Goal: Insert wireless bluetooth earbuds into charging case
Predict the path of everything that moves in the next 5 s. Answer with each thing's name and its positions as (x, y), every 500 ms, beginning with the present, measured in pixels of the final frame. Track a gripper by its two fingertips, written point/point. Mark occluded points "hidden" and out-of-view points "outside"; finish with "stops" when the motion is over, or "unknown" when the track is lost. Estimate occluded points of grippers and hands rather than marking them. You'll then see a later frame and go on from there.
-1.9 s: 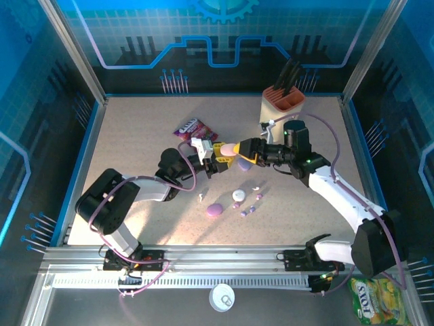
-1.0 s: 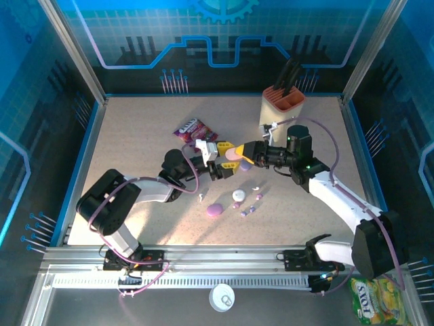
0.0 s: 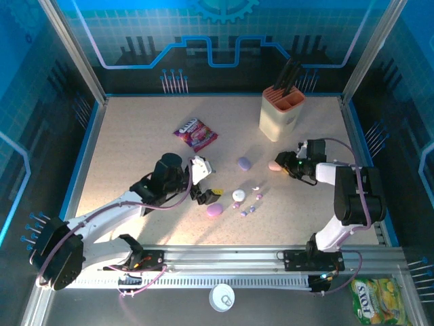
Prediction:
pink-purple earbud case: (214, 210) (214, 210) (214, 210) (214, 210) (216, 209) (224, 196) (230, 188) (232, 185) (234, 181) (232, 170) (231, 162)
robot's left gripper: (212, 167)/(221, 191) (211, 185)/(217, 207) (212, 196)/(216, 215) (212, 202)/(215, 217) (211, 208)/(213, 216) (221, 190)/(223, 200) (228, 182)/(230, 193) (228, 181)/(230, 192) (226, 173)/(232, 198) (225, 161)/(233, 187) (227, 156)/(234, 176)
robot's right gripper: (279, 157)/(285, 164) (286, 153)/(301, 162) (284, 155)/(299, 163) (284, 156)/(299, 163) (284, 157)/(299, 164) (258, 164)/(271, 168) (238, 179)/(246, 182) (233, 180)/(237, 182) (237, 178)/(240, 179) (240, 166)/(240, 168) (239, 158)/(238, 161)

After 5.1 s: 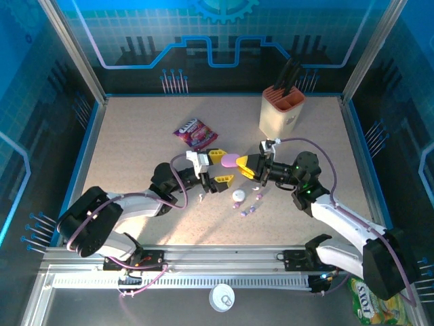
pink-purple earbud case: (231, 160) (232, 161) (233, 162) (234, 164) (232, 167) (233, 169) (233, 169) (233, 169) (232, 165) (231, 160) (232, 159)
robot's left gripper: (229, 155)/(235, 174) (232, 156)/(236, 170) (233, 158)/(236, 168) (232, 161)/(235, 170) (231, 165)/(233, 175) (232, 168)/(235, 178) (232, 168)/(235, 178) (233, 170)/(235, 180) (232, 166)/(234, 176) (230, 161)/(233, 170) (231, 160)/(234, 170)
robot's right gripper: (239, 157)/(238, 160) (241, 157)/(240, 159) (241, 157)/(240, 161) (257, 151)/(258, 158) (245, 162)/(258, 155) (237, 167)/(252, 157) (240, 163)/(255, 153) (242, 151)/(259, 142) (268, 143)/(282, 144) (267, 169)/(279, 174) (260, 178)/(272, 185)

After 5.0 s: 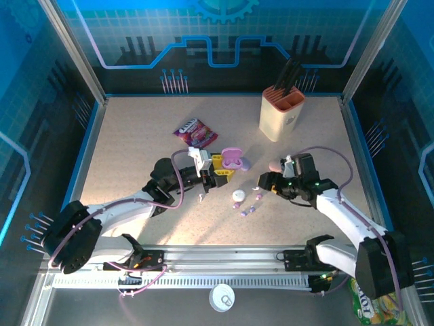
pink-purple earbud case: (232, 159) (233, 160) (231, 164) (230, 166) (218, 160) (199, 151) (195, 152) (194, 153) (195, 154) (195, 154) (202, 160)
robot's left gripper: (231, 160)/(234, 170) (231, 162)/(235, 171) (230, 166)/(233, 176) (229, 168)/(232, 177) (222, 167)/(226, 176) (198, 154)/(204, 161) (193, 155)/(198, 163) (193, 156)/(199, 164) (193, 157)/(199, 164) (194, 157)/(199, 164) (201, 163)/(206, 170)
robot's right gripper: (261, 178)/(272, 184) (257, 188)/(266, 194) (256, 188)/(265, 193) (253, 187)/(261, 190) (250, 182)/(259, 184) (254, 183)/(266, 180) (251, 188)/(260, 182) (253, 189)/(259, 185) (253, 190)/(259, 186) (255, 190)/(257, 188) (255, 183)/(259, 182)

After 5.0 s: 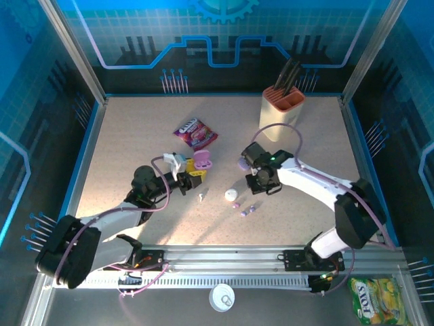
pink-purple earbud case: (202, 160) (214, 164) (224, 168) (226, 169) (227, 170) (227, 170) (223, 165) (215, 157) (212, 159) (210, 159) (208, 161)
robot's left gripper: (201, 163)/(206, 170) (213, 166)/(217, 174) (223, 170)/(225, 179) (225, 172)/(227, 180) (226, 172)/(228, 181) (226, 172)/(228, 181) (221, 165)/(224, 174) (215, 159)/(217, 167) (212, 160)/(215, 169) (211, 161)/(214, 170) (208, 162)/(211, 171)
robot's right gripper: (255, 183)/(259, 182) (256, 179)/(259, 179) (247, 169)/(251, 169) (234, 165)/(237, 164) (229, 166)/(233, 165) (228, 168)/(235, 166) (240, 169)/(249, 166) (241, 193)/(251, 195) (229, 202)/(239, 204) (228, 200)/(238, 201) (226, 195)/(235, 196)

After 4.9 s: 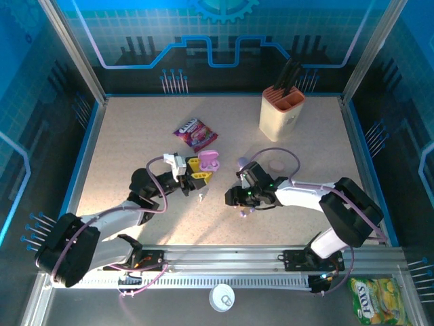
pink-purple earbud case: (208, 161) (207, 162) (193, 148) (183, 140) (183, 139) (182, 139) (184, 139) (195, 144) (222, 154) (235, 156) (238, 155)
pink-purple earbud: (214, 164) (212, 164) (198, 150) (189, 142) (189, 141) (189, 141) (189, 141) (200, 146) (226, 157) hidden hidden
robot's left gripper: (209, 162)/(212, 171) (207, 163)/(211, 172) (189, 152)/(194, 159) (181, 143)/(187, 149) (181, 143)/(187, 149) (182, 142)/(187, 148) (182, 143)/(188, 149) (191, 146)/(196, 152) (220, 158)/(224, 165) (237, 157)/(240, 165) (237, 155)/(240, 164)
robot's right gripper: (227, 196)/(237, 197) (220, 192)/(230, 192) (222, 200)/(233, 195) (221, 205)/(229, 199) (226, 202)/(231, 198) (228, 202)/(232, 199) (230, 200)/(232, 198) (239, 179)/(243, 178) (244, 154)/(247, 154) (237, 150)/(239, 150) (234, 151)/(237, 151)

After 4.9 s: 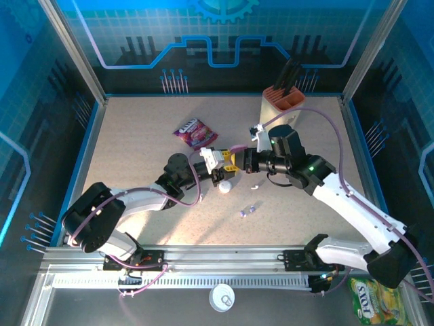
pink-purple earbud case: (238, 155) (238, 154) (238, 153) (237, 153) (237, 153) (235, 152) (234, 151) (236, 152) (252, 158) (259, 167) (261, 175)
robot's left gripper: (237, 156)/(240, 164) (236, 155)/(240, 163) (236, 154)/(240, 162) (235, 154)/(239, 162) (234, 155)/(238, 163) (234, 150)/(238, 158) (234, 149)/(238, 157) (232, 146)/(239, 161) (223, 154)/(232, 177) (219, 163)/(228, 186) (216, 163)/(227, 187)
robot's right gripper: (234, 151)/(237, 151) (234, 150)/(239, 150) (233, 151)/(243, 151) (233, 132)/(241, 132) (235, 141)/(243, 140) (235, 148)/(246, 151) (238, 143)/(242, 147) (240, 144)/(242, 146) (258, 151)/(261, 152) (263, 161)/(267, 163) (262, 165)/(272, 170)

